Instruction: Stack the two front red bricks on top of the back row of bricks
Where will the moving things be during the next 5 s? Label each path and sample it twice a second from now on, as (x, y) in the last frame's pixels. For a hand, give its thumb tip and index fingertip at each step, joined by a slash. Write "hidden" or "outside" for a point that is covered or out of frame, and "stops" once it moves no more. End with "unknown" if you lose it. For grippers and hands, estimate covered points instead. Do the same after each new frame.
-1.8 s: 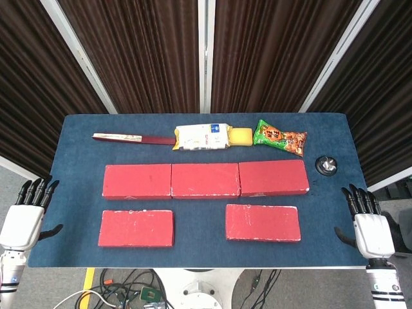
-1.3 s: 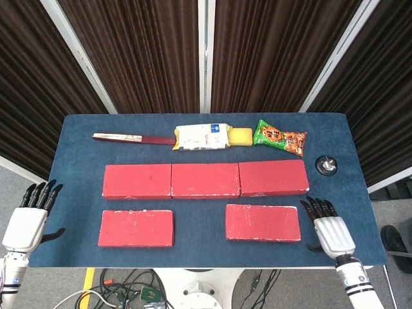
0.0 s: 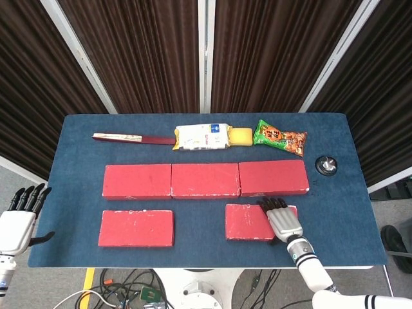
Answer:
red brick with white scuffs: (263, 223) (261, 222) (262, 219) (263, 199) (253, 176) (240, 173) (238, 176) stops
right robot hand: (270, 243)/(257, 201) (267, 241)/(255, 200) (268, 238)/(256, 197) (270, 220)/(256, 176) (259, 196)/(246, 154) (247, 191)/(233, 151) (245, 194)/(230, 154) (243, 193)/(228, 154) stops

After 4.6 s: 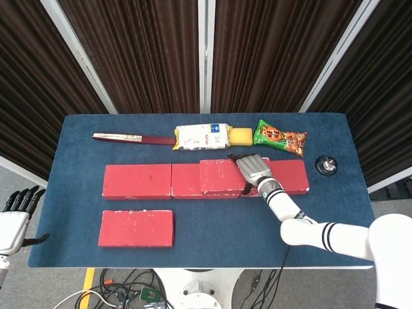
left robot hand: (49, 234)/(45, 189) (49, 234)/(45, 189) (49, 234)/(45, 189) (48, 234)/(44, 189) (60, 236)/(59, 191) (94, 242)/(103, 198) (122, 250)/(135, 207) (126, 252)/(139, 209) (129, 250)/(143, 209) stops
right robot hand: (241, 193)/(227, 154) (241, 193)/(227, 154) (243, 194)/(229, 156) (243, 195)/(227, 156) (252, 189)/(239, 145) (290, 194)/(285, 145) (314, 212)/(317, 163) (316, 219)/(319, 167) (318, 218)/(322, 167) (320, 217)/(324, 167) (322, 217)/(329, 167)

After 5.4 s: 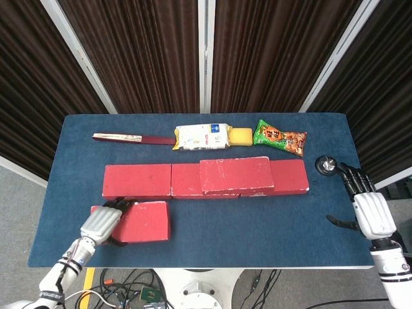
red brick: (129, 223) (133, 191) (146, 183) (153, 179) (158, 177) (160, 177) (163, 177) (164, 177) stops
left robot hand: (125, 244)/(137, 200) (131, 211)/(139, 169) (142, 202)/(153, 162) (149, 198)/(160, 159) (154, 196)/(164, 158) (156, 196)/(167, 158) (160, 196)/(170, 158) (160, 196)/(171, 158) stops

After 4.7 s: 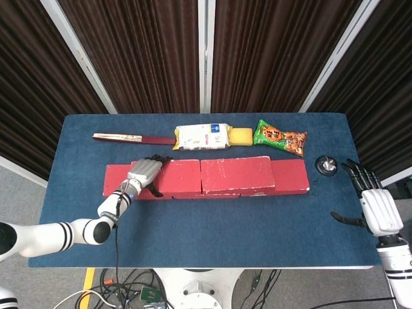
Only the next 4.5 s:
left robot hand: (163, 196)/(173, 158) (164, 196)/(174, 158) (164, 197)/(174, 159) (164, 196)/(174, 158) (163, 195)/(174, 157) (164, 194)/(176, 157) (164, 195)/(176, 157) (163, 195)/(176, 156) (153, 189)/(163, 146) (138, 181)/(144, 133)
right robot hand: (331, 213)/(341, 164) (331, 213)/(342, 164) (331, 213)/(342, 164) (331, 213)/(342, 164) (331, 213)/(342, 164) (332, 213)/(343, 164) (333, 213)/(344, 164) (335, 213)/(347, 163) (339, 216)/(352, 167) (343, 221)/(357, 173)

